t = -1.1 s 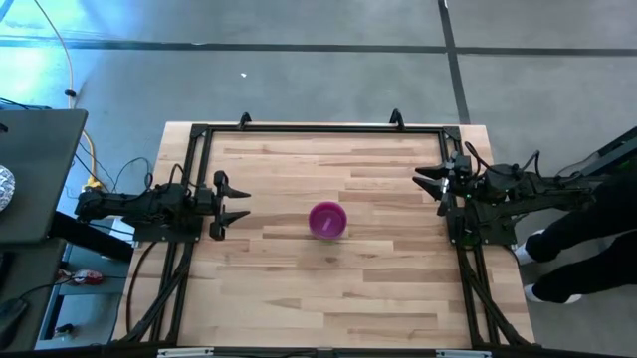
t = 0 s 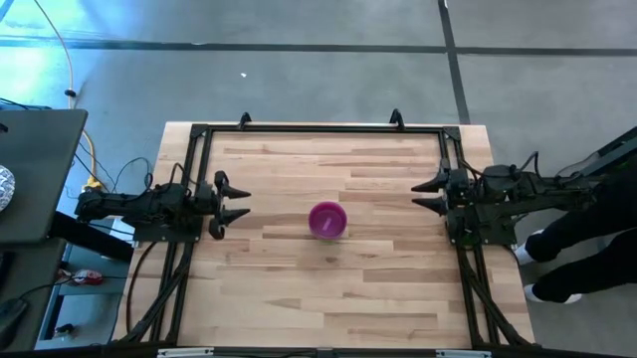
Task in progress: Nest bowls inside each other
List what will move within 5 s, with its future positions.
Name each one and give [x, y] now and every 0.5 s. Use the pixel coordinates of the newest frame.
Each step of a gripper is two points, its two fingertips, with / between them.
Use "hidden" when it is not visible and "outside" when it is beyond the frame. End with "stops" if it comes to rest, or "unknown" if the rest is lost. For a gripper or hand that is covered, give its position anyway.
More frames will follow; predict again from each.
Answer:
robot's right gripper: [410, 200]/[410, 190] [411, 200]/[410, 190] [405, 203]/[405, 193] [407, 202]/[406, 192] [407, 200]/[406, 190] [397, 198]/[398, 188] [392, 209]/[391, 199] [390, 211]/[390, 201] [389, 217]/[388, 208] [395, 221]/[394, 213] [402, 217]/[401, 208]

